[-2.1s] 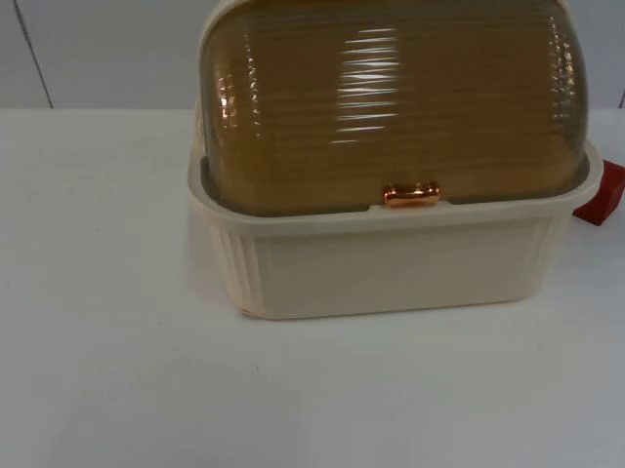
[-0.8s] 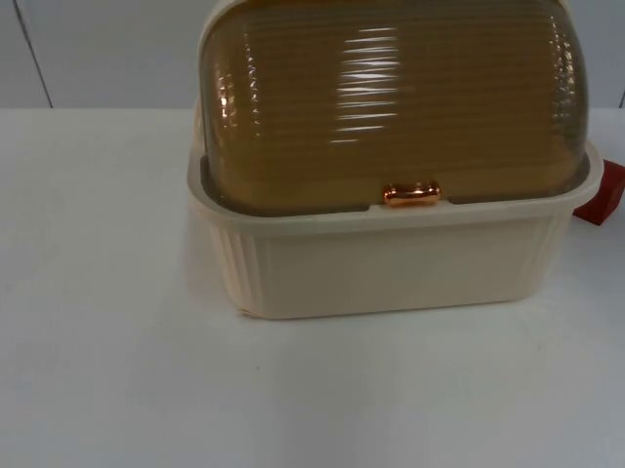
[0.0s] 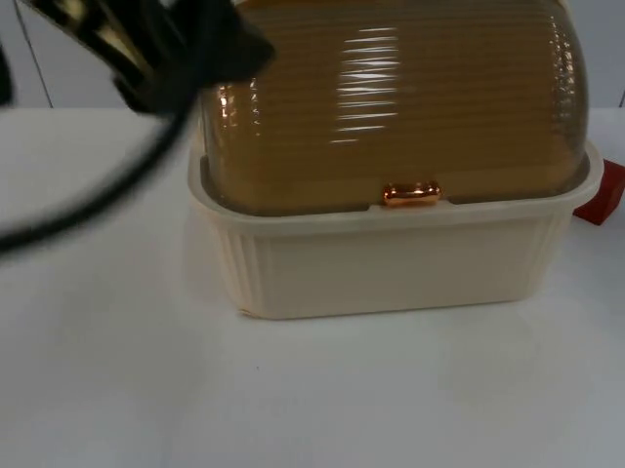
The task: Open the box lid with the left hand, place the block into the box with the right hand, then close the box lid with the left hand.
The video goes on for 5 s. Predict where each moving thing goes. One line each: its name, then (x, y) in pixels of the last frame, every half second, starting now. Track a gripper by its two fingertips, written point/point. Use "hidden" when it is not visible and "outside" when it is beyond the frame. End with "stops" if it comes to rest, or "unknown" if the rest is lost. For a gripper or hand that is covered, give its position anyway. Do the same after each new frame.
translucent brown ribbed box lid: (394, 105) (394, 105) (394, 105) (394, 105) (394, 105) (394, 105) (394, 105) (394, 105) (394, 102) (394, 96) (394, 81)
left gripper: (270, 51)/(186, 0) (359, 236)/(363, 49) (407, 233)/(413, 67) (425, 209)/(428, 109) (435, 190)/(435, 157) (437, 208)/(438, 191) (417, 204)/(418, 189) (410, 202)/(411, 186) (404, 195)/(404, 179) (396, 186)/(397, 171) (400, 165)/(401, 149)

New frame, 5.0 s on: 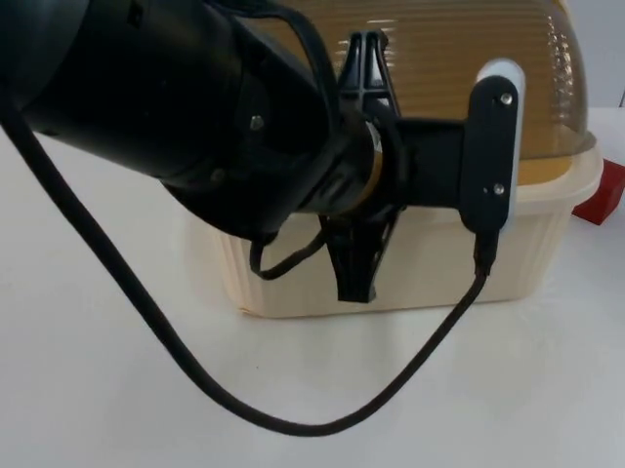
translucent brown ribbed box lid: (394, 81) (393, 53) (392, 25) stops
left gripper: (400, 165)/(401, 149) (392, 93)/(390, 78) (383, 21)/(379, 6) (400, 4)/(391, 0) outside outside outside outside outside outside outside

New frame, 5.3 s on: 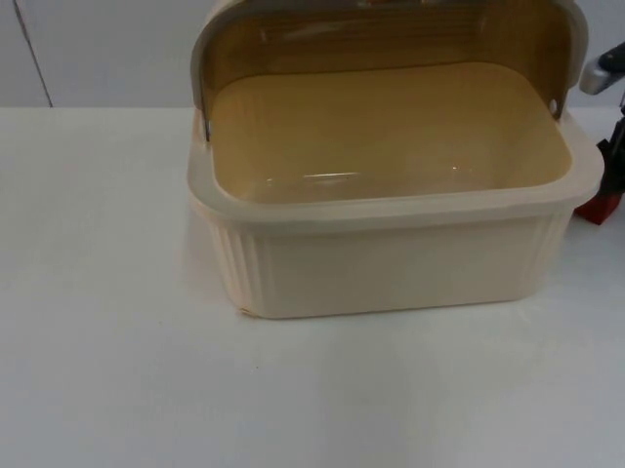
red block: (599, 191) (605, 156) hidden hidden (568, 2) (489, 58) (420, 114) (418, 149) (423, 180) (423, 191) (423, 191)
right gripper: (604, 193)/(590, 170) (605, 159)/(592, 137) outside outside outside (416, 96)/(436, 78) (396, 124)/(418, 101) (383, 148)/(395, 118) (379, 133)/(392, 105) (381, 121)/(404, 86) (399, 63)/(425, 32)

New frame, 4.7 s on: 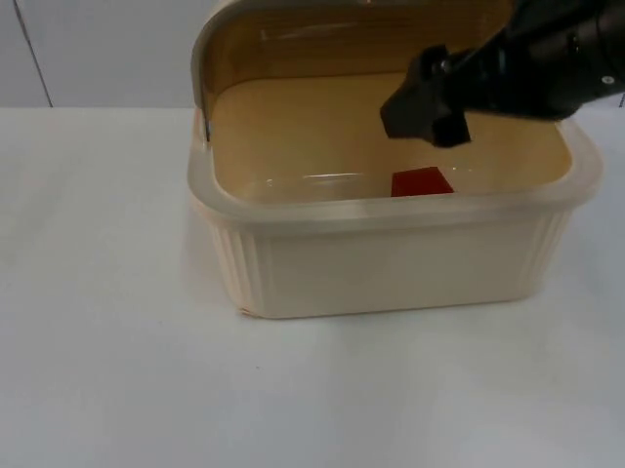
right gripper: (385, 121)/(411, 80) (408, 24)/(435, 0) outside outside outside outside outside outside outside outside outside

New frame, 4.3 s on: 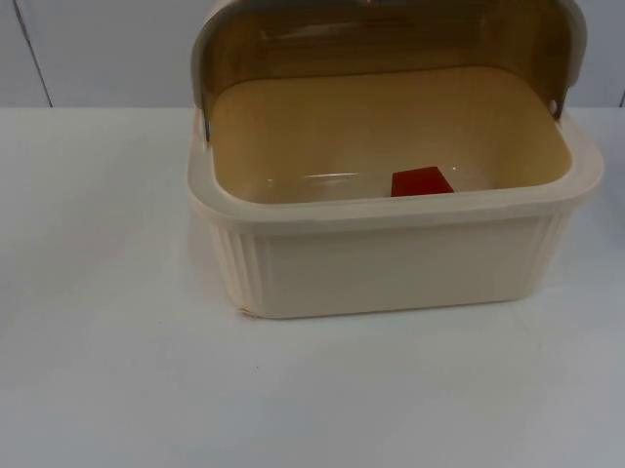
translucent brown ribbed box lid: (390, 31) (390, 29) (391, 28) (393, 25) (394, 41) (394, 91) (394, 96) (394, 101) stops
left gripper: outside outside outside outside (412, 42)/(394, 7) (425, 138)/(408, 34) outside outside outside outside outside

